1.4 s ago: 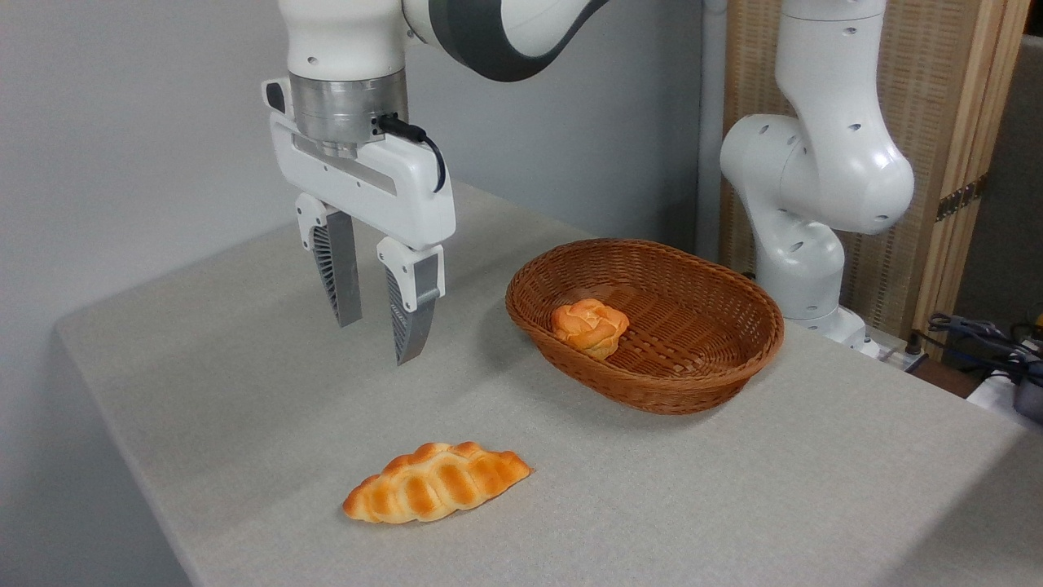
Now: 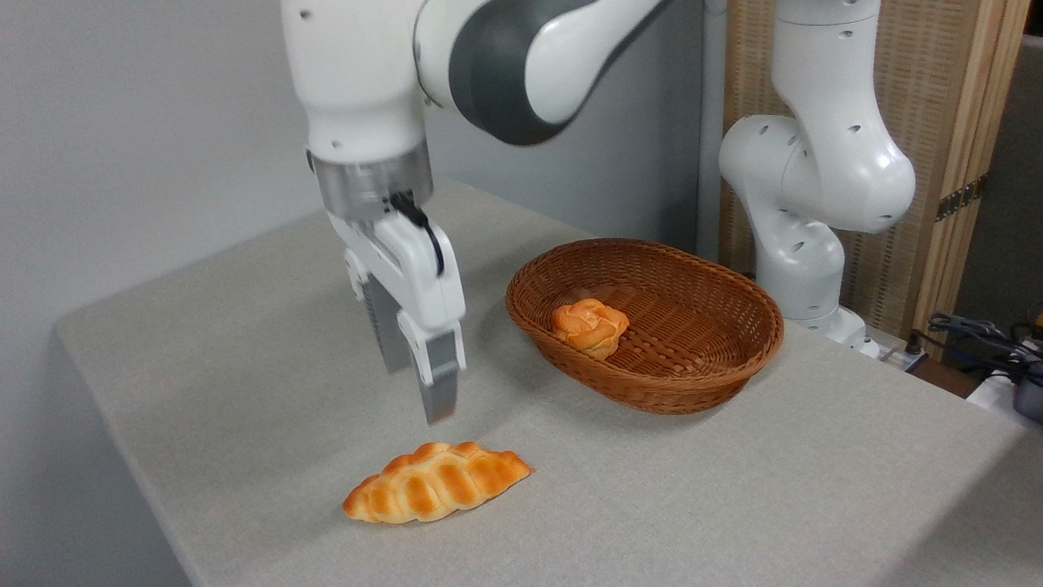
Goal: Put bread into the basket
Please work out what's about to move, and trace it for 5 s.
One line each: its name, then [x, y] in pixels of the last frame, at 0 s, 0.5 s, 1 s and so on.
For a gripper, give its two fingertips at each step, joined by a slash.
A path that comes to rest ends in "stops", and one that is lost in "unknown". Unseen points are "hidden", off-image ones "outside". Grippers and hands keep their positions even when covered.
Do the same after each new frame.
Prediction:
long golden croissant: [437, 483] [437, 483] [437, 482] [436, 481] [435, 479] [433, 479] [420, 451] [425, 371] [481, 308] [530, 286] [579, 265]
robot gripper: [440, 419]/[398, 370] [446, 463]/[406, 411] [451, 500]/[413, 446] [449, 506]/[415, 457] [447, 509]/[418, 467] [441, 501]/[422, 473] [425, 464]/[414, 447] [432, 380]/[419, 365] [485, 317]/[470, 299] [528, 299]/[519, 277] [572, 281]/[569, 256]

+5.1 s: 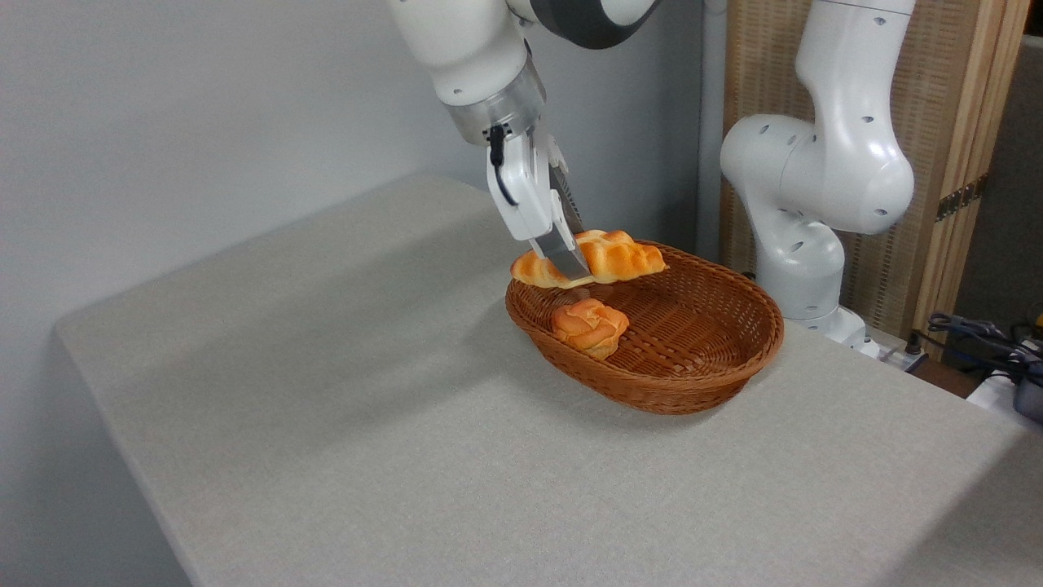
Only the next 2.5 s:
long golden croissant: [588, 261] [600, 282] [611, 303] [616, 311] stops
robot gripper: [580, 277]/[579, 251] [580, 285]/[579, 246] [580, 292]/[580, 240] [544, 309]/[533, 254] [485, 331]/[453, 282] [437, 349]/[389, 303]

